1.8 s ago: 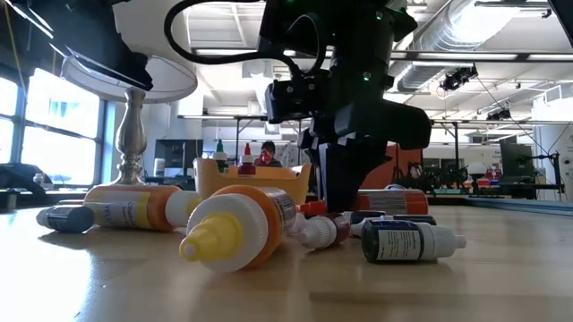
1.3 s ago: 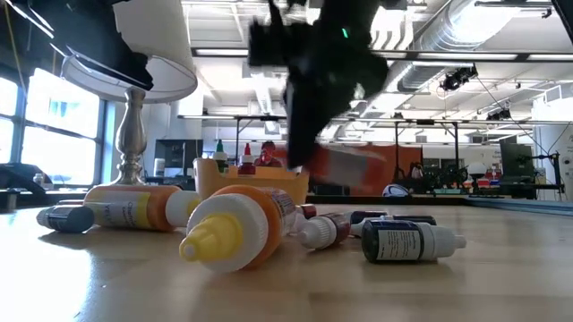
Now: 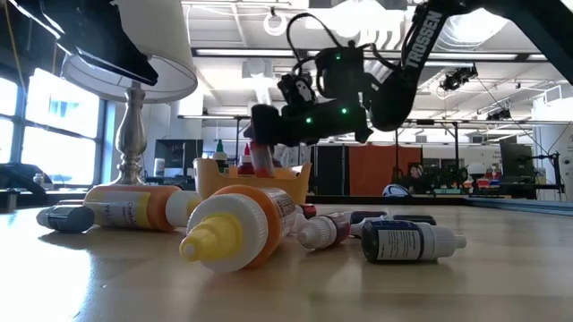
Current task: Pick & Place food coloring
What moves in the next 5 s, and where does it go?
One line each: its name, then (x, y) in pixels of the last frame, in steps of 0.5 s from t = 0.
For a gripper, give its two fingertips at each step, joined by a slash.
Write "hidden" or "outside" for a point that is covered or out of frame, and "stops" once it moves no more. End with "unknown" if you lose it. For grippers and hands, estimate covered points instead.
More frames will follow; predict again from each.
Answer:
large red food coloring bottle: (261, 155) (265, 163) (270, 170) stops
robot's left gripper: (157, 79)/(158, 75) (155, 81)/(155, 77) (156, 81)/(156, 77) (155, 82)/(155, 77) (144, 89)/(138, 80) (139, 88)/(128, 77) (181, 111)/(156, 102) (212, 169)/(174, 170) (201, 214)/(165, 225) (200, 224)/(167, 238) (205, 221)/(179, 235)
robot's right gripper: (245, 134)/(253, 134) (257, 151)/(265, 152) (256, 149)/(265, 151) (256, 135)/(266, 137) (250, 59)/(255, 67) outside (278, 24)/(269, 41) (401, 105)/(384, 121) (425, 92)/(403, 111) (430, 83)/(406, 103) (425, 82)/(402, 102)

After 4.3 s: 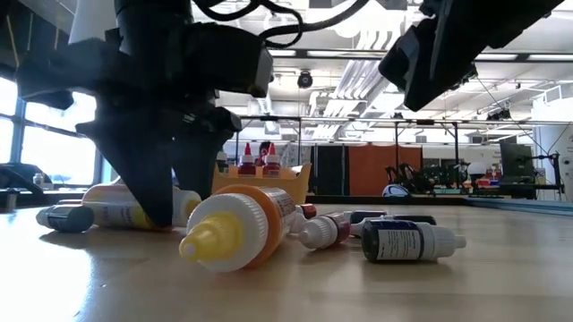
large orange bottle with yellow tip: (143, 207) (150, 204) (157, 201) (168, 182) (184, 150) (199, 119) (207, 123) (209, 148) (209, 162) (211, 169) (215, 171)
robot's left gripper: (201, 221)/(167, 234) (207, 220)/(177, 236) (205, 222)/(188, 232) (236, 88)/(232, 91) (199, 8)/(205, 8) (209, 77)/(214, 74) (212, 105)/(217, 103) (216, 134)/(222, 133) (223, 156)/(228, 156) (221, 160)/(232, 160) (222, 153)/(233, 152)
robot's right gripper: (436, 83)/(410, 105) (426, 82)/(403, 102) (425, 82)/(402, 102) (430, 89)/(408, 109) (439, 95)/(417, 114) (413, 100)/(394, 115) (392, 108)/(379, 121) stops

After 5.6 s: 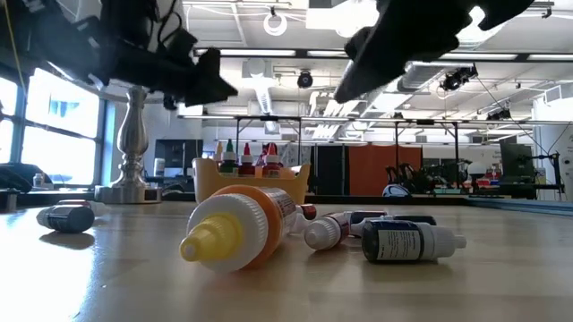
large orange bottle with yellow tip: (241, 227) (241, 227) (248, 227) (255, 227) (251, 221) (237, 212) (240, 211) (243, 211) (260, 211) (283, 209) (281, 210)
small maroon bottle with white cap: (328, 231) (329, 231) (335, 231) (342, 231) (354, 232) (367, 232) (360, 232) stops
small dark green bottle with white cap: (396, 230) (396, 230) (400, 230) (403, 231) (417, 231) (437, 233) stops
robot's left gripper: (229, 93)/(239, 88) (224, 57)/(229, 48) (219, 69)/(223, 60) (210, 96)/(214, 90) stops
robot's right gripper: (349, 90)/(338, 97) outside outside/(199, 3) (221, 124)/(182, 122) (269, 233)/(232, 212) (236, 218)/(215, 201) (233, 196)/(212, 180) (217, 183)/(194, 170) (238, 228)/(216, 213) (261, 237)/(239, 222) (259, 236)/(239, 219)

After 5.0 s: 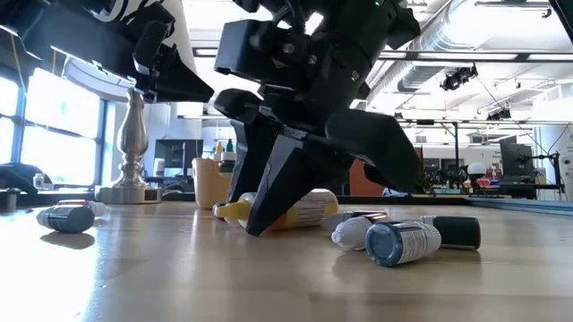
large orange bottle with yellow tip: (281, 210) (285, 210) (289, 163) hidden hidden hidden (279, 11) (274, 8) (264, 3) (264, 8) (263, 12)
robot's left gripper: (210, 96)/(214, 91) (210, 96)/(214, 91) (210, 95)/(214, 90) (212, 94)/(215, 87) (215, 87)/(218, 78) (225, 53)/(224, 39) (242, 43)/(240, 28) (256, 25)/(255, 0) (275, 15)/outside (280, 20)/outside (278, 29)/(278, 18)
robot's right gripper: (259, 236)/(239, 219) (266, 240)/(247, 224) (263, 180)/(248, 168) (225, 78)/(221, 69) outside outside outside outside outside outside outside

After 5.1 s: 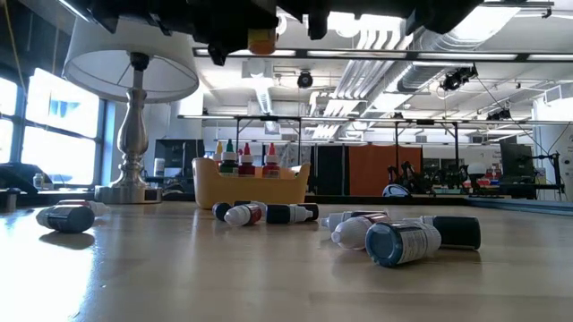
large orange bottle with yellow tip: (263, 13) (268, 22) (269, 33) (266, 39) (262, 46) (259, 53) (254, 63) (249, 72) (253, 66) stops
robot's left gripper: (277, 35)/(278, 23) (275, 45)/(275, 34) (273, 49)/(273, 38) (275, 42)/(275, 31) (270, 58)/(270, 48) (261, 77)/(261, 65) (251, 94)/(250, 83) (251, 93)/(249, 84) (256, 85)/(254, 75) stops
robot's right gripper: outside outside/(272, 5) (275, 15)/(276, 27) (276, 24)/(279, 38) outside/(285, 6) (289, 21)/(288, 39) (270, 43)/(272, 59) (269, 42)/(269, 58) (268, 41)/(268, 56) (268, 44)/(268, 54) (268, 46)/(269, 55)

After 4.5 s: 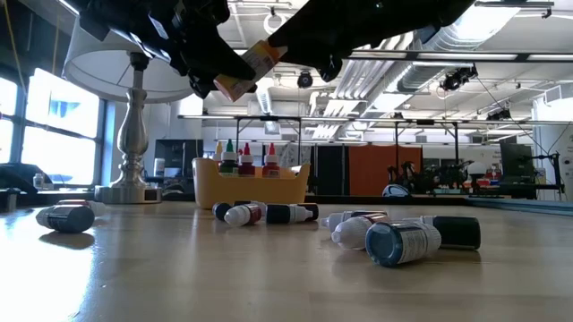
large orange bottle with yellow tip: (254, 67) (254, 68) (270, 101) (288, 127) (300, 130) (303, 102) (294, 153) (291, 166) (287, 171) (283, 174) (281, 175)
robot's left gripper: (256, 85)/(254, 75) (256, 86)/(255, 76) (256, 92)/(258, 79) (252, 93)/(260, 85) (252, 93)/(259, 86) (252, 91)/(259, 86) (251, 94)/(258, 88) (250, 95)/(257, 91) stops
robot's right gripper: (268, 44)/(268, 54) (268, 46)/(269, 55) (274, 70)/(276, 76) (292, 109)/(297, 111) (302, 120)/(306, 123) (314, 72)/(317, 74) (292, 138)/(294, 137) (290, 151)/(293, 152) (284, 167)/(287, 166) (280, 164)/(284, 161) (280, 140)/(283, 136)

